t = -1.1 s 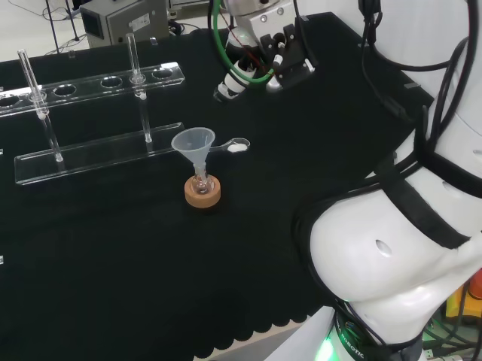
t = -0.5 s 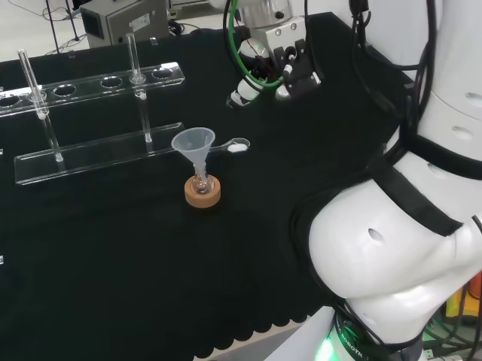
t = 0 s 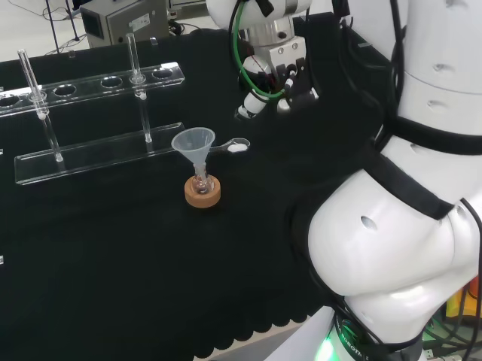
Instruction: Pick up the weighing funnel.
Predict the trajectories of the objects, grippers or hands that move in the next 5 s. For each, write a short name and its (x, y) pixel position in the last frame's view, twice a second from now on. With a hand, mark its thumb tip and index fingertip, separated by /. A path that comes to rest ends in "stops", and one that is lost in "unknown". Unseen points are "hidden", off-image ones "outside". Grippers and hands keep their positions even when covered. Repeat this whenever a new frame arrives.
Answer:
white and black robot hand: (240, 115)/(282, 110) (238, 128)/(279, 125) (237, 142)/(276, 140) (236, 153)/(273, 153) (236, 156)/(272, 155) (236, 158)/(271, 157) (235, 159)/(270, 157) (235, 159)/(269, 157) (234, 160)/(268, 157) stops

